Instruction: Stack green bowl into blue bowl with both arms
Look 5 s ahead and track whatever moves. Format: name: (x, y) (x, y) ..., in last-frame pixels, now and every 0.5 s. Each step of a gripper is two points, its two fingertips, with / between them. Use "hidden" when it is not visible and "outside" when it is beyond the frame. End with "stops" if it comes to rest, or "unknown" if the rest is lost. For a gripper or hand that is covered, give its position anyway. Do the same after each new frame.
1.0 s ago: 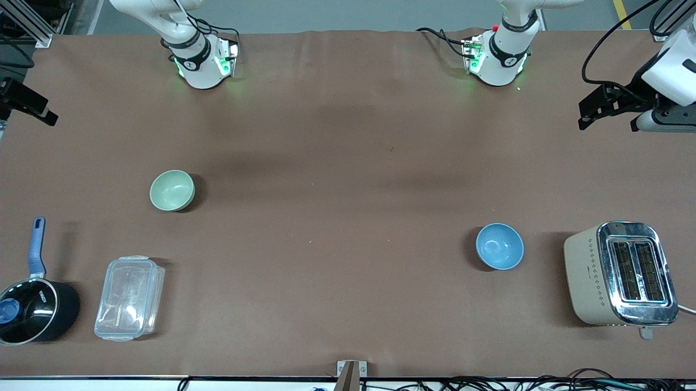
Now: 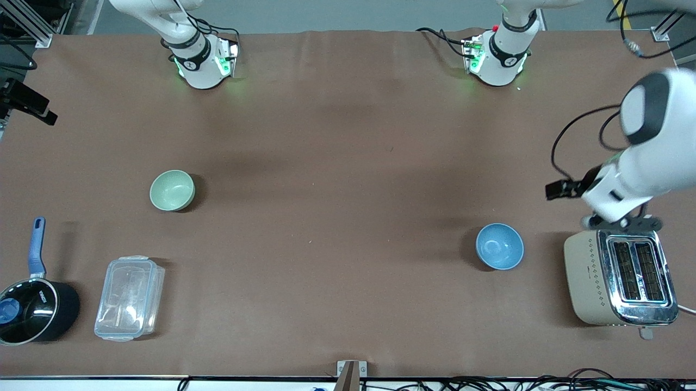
green bowl: (172, 190) (172, 190) (172, 190) (172, 190) (172, 190) (176, 189) (184, 188) (202, 187) (297, 189) (334, 187) (335, 190)
blue bowl: (499, 247) (499, 247) (496, 247) (476, 247) (415, 229) (357, 208) (343, 203) (331, 200) stops
robot's left gripper: (550, 196)/(589, 197) (521, 231)/(552, 231) (513, 239)/(532, 239) (511, 246)/(513, 246) (434, 235)/(436, 235) (358, 200)/(360, 200) (343, 206)/(357, 206) (431, 223)/(469, 220) (559, 205)/(605, 206) (584, 152)/(634, 153) (600, 137)/(650, 137)
robot's right gripper: (8, 115)/(53, 121) (23, 120)/(66, 125) (103, 174)/(136, 178) (134, 182)/(163, 184) (145, 186)/(172, 187) (153, 188)/(171, 188) (158, 190)/(161, 191) (177, 187)/(179, 187) (283, 182)/(284, 182) (318, 180)/(320, 181) (316, 183)/(318, 183)

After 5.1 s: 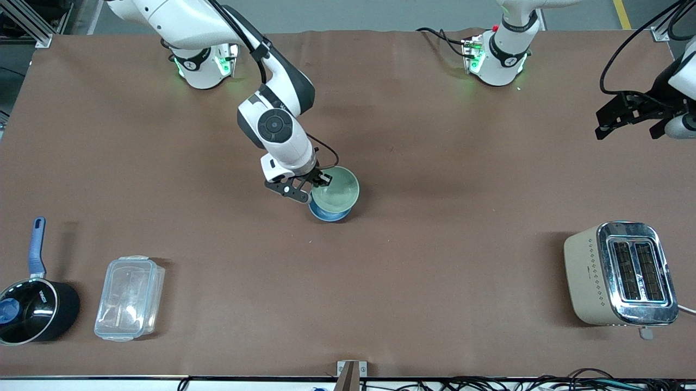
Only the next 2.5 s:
robot's left gripper: (599, 136)/(649, 135) (594, 134)/(643, 134) (593, 134)/(643, 134) (591, 134)/(640, 133) (584, 131)/(633, 131) (584, 129)/(633, 129)
robot's right gripper: (316, 183)/(318, 184) (314, 185)/(316, 186) (306, 183)/(321, 190) (193, 184)/(226, 199) (66, 156)/(107, 167) (1, 128)/(45, 138)

